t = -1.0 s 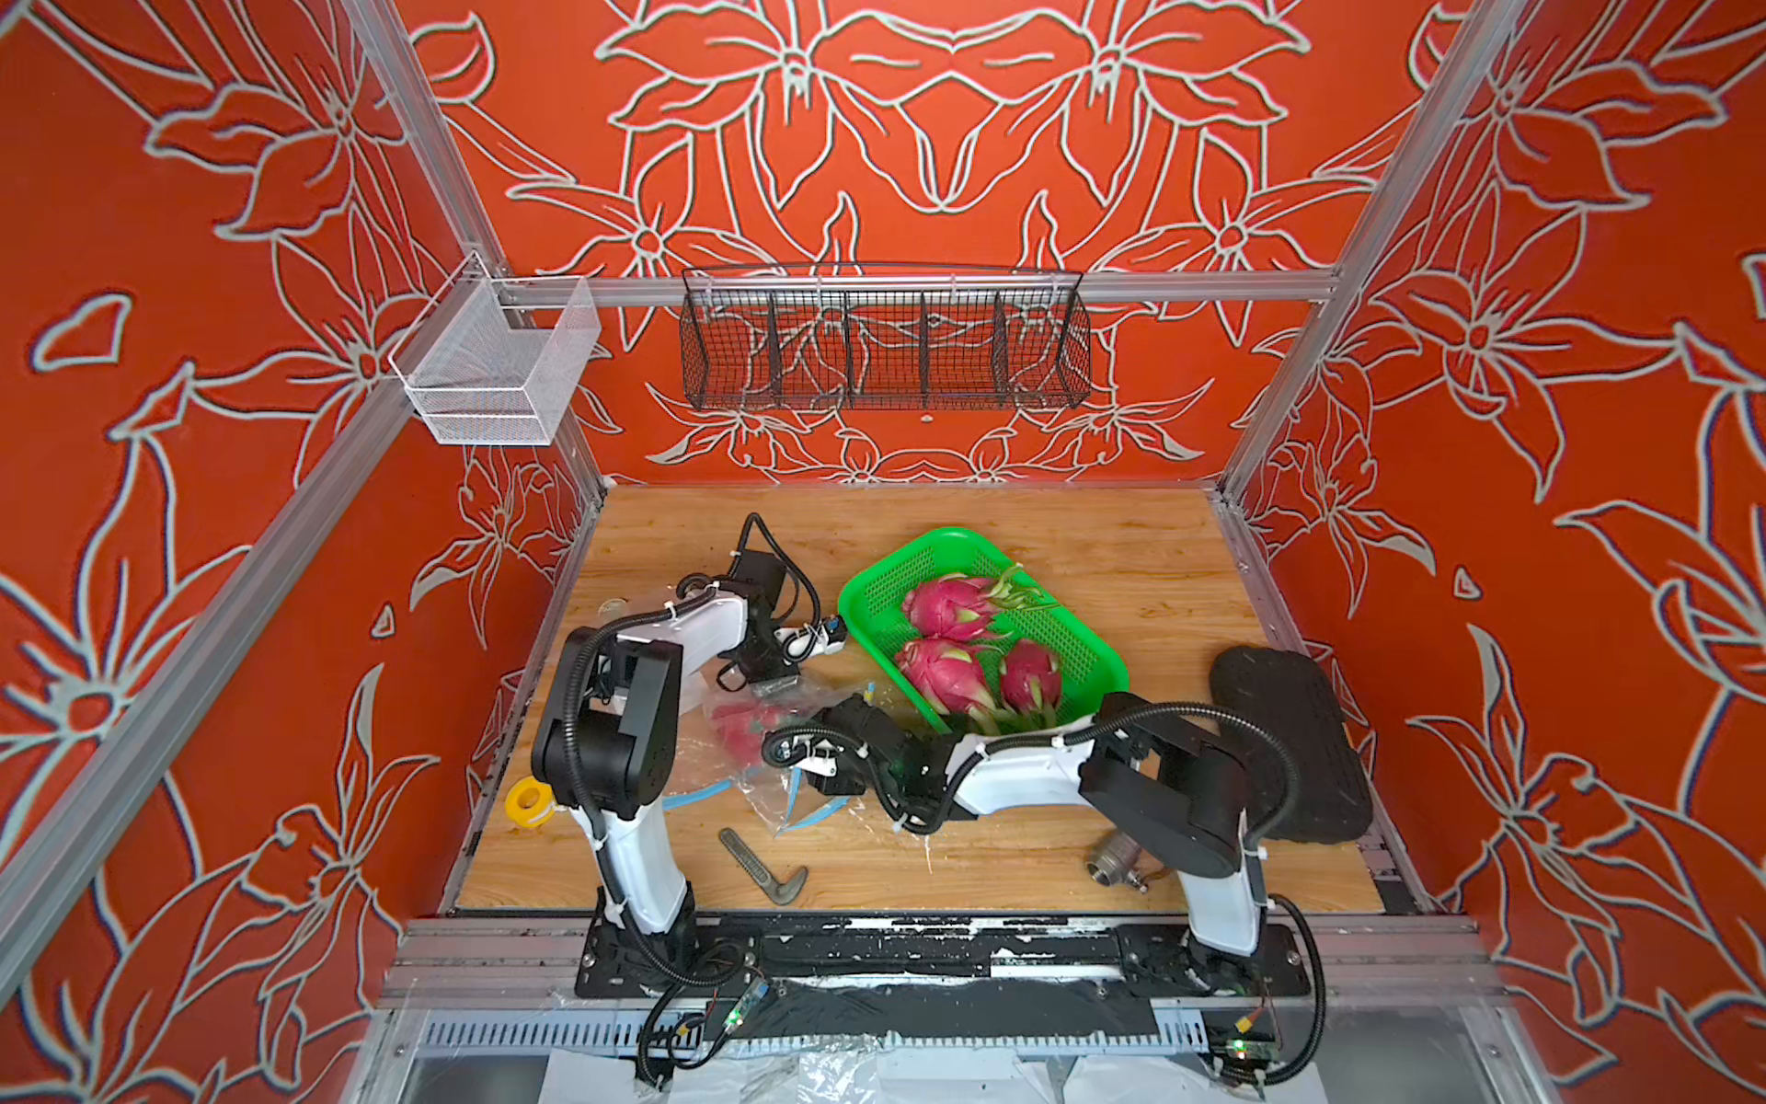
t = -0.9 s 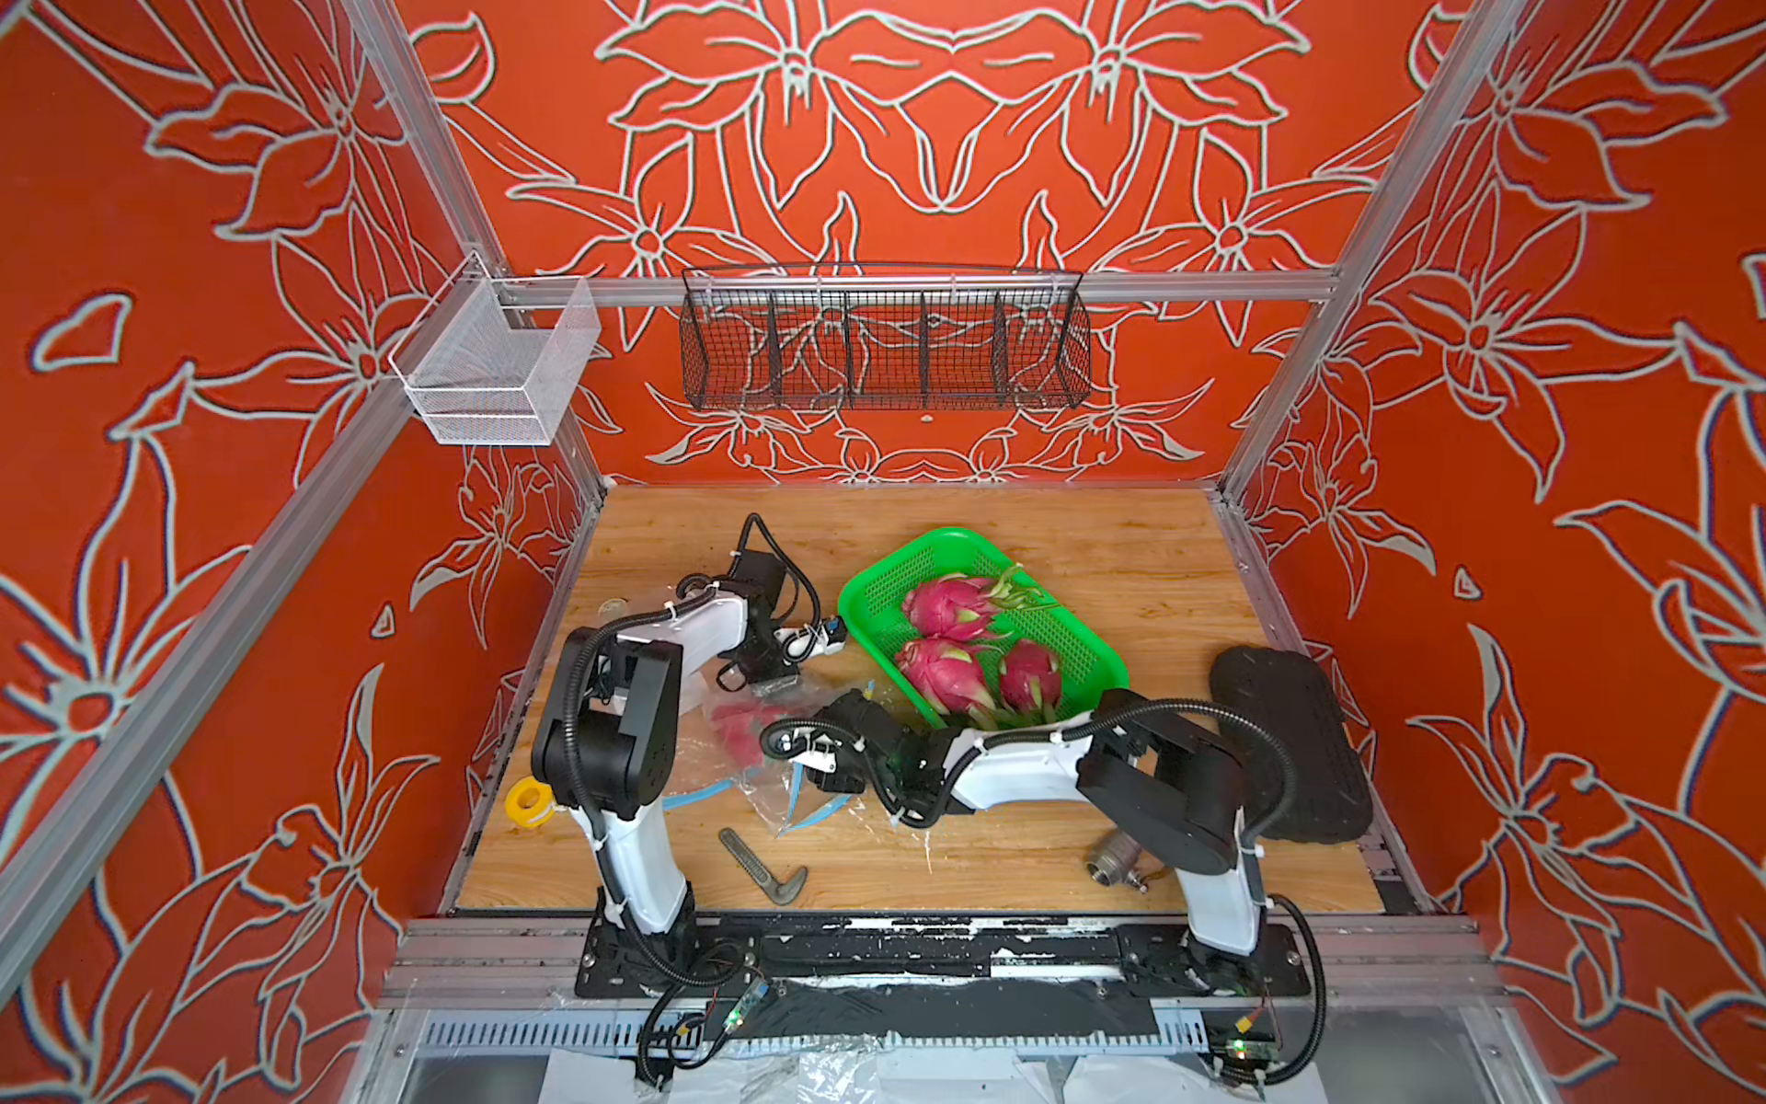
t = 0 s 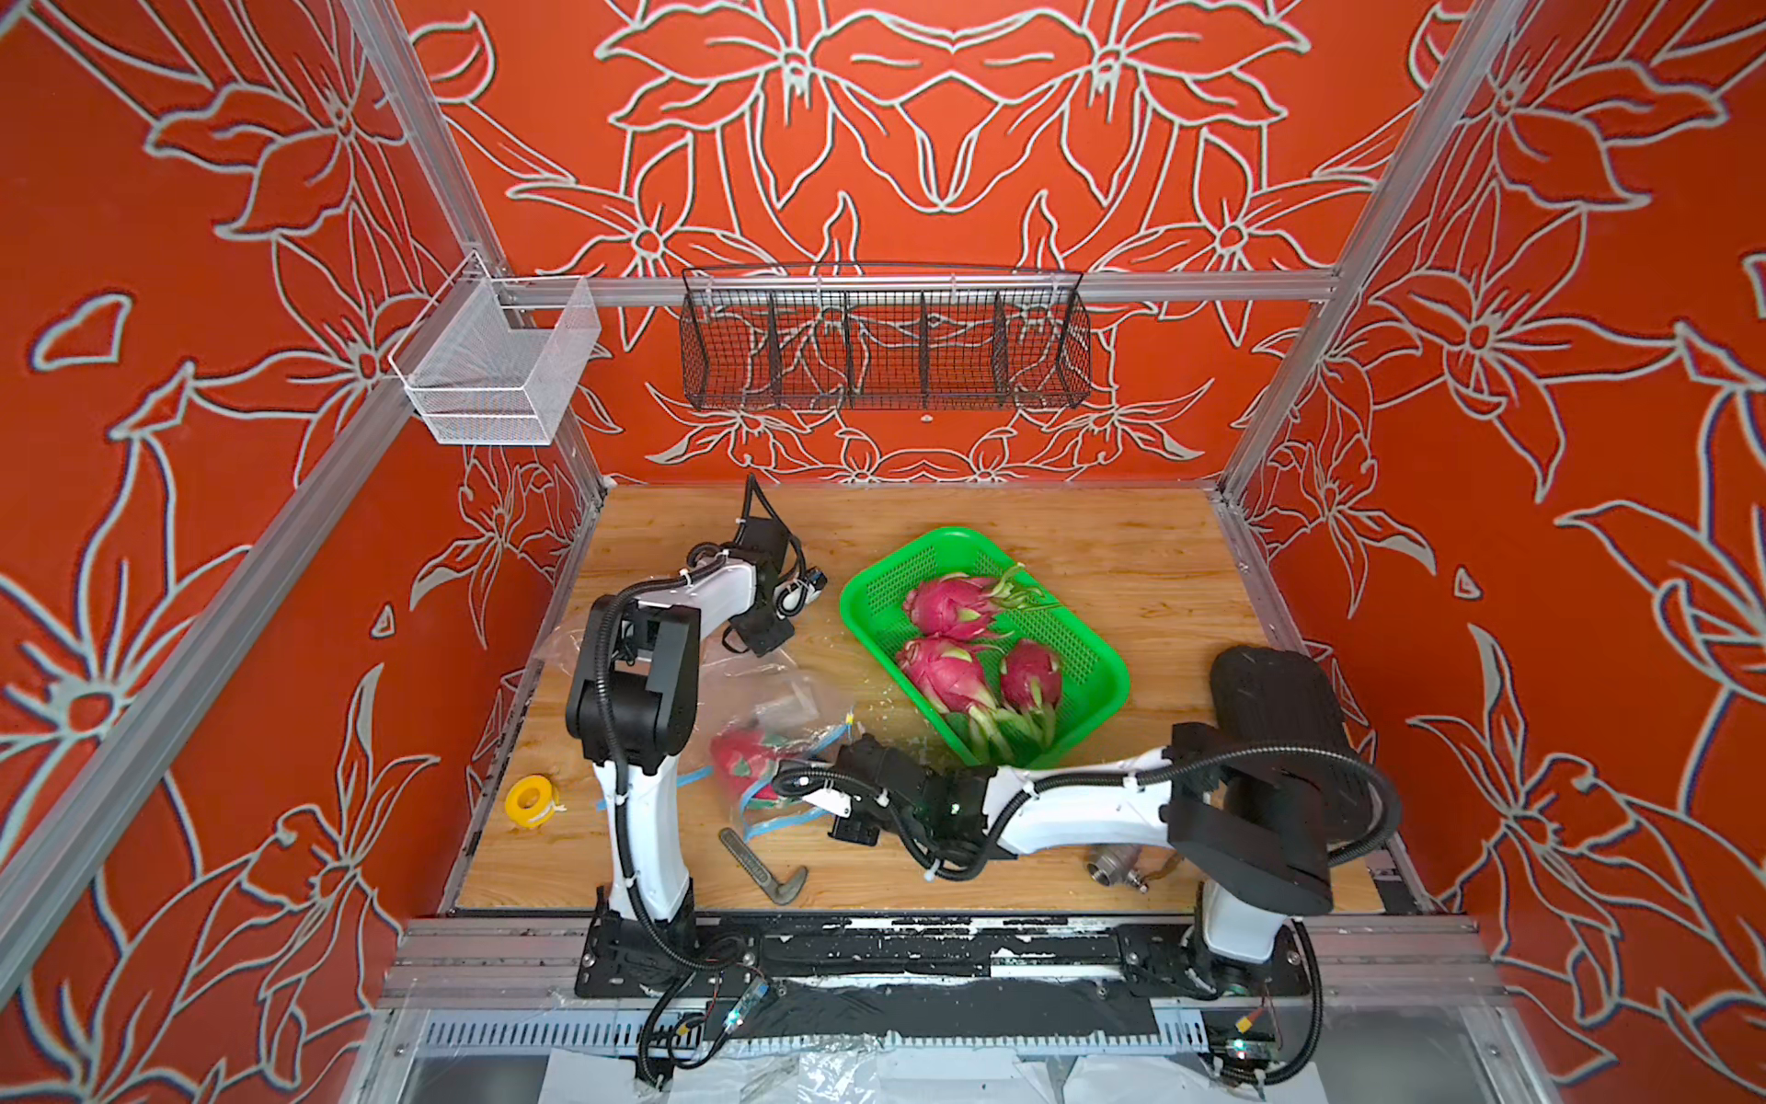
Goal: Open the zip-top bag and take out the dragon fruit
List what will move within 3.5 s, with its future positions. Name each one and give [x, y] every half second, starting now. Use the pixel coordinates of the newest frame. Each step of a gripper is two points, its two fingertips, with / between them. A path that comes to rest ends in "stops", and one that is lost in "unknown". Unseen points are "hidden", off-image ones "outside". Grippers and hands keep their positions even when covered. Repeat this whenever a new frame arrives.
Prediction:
clear zip-top bag with blue seal: [762, 734] [756, 719] [756, 707] [746, 712] [776, 707] [793, 700] [782, 688] [775, 676]
red dragon fruit with green tips: [748, 753] [810, 730] [1007, 599] [997, 614] [1011, 618] [1010, 617] [992, 610] [980, 607]
pink dragon fruit: [955, 607] [955, 607] [949, 607] [939, 602] [938, 597] [936, 595] [917, 588] [908, 585]
left gripper: [789, 635]/[764, 654] [774, 604]/[751, 623] [775, 555]/[759, 585] [757, 607]/[746, 642] [761, 658]/[750, 697] [761, 680]/[754, 722] [758, 668]/[759, 709] [756, 649]/[759, 690]
right gripper: [778, 765]/[767, 789] [856, 728]/[842, 758] [1038, 607]/[1013, 629] [1022, 612]/[1000, 637] [1072, 632]/[1074, 674] [1131, 674]/[1126, 712] [1112, 671]/[1107, 708] [1115, 640]/[1109, 679]

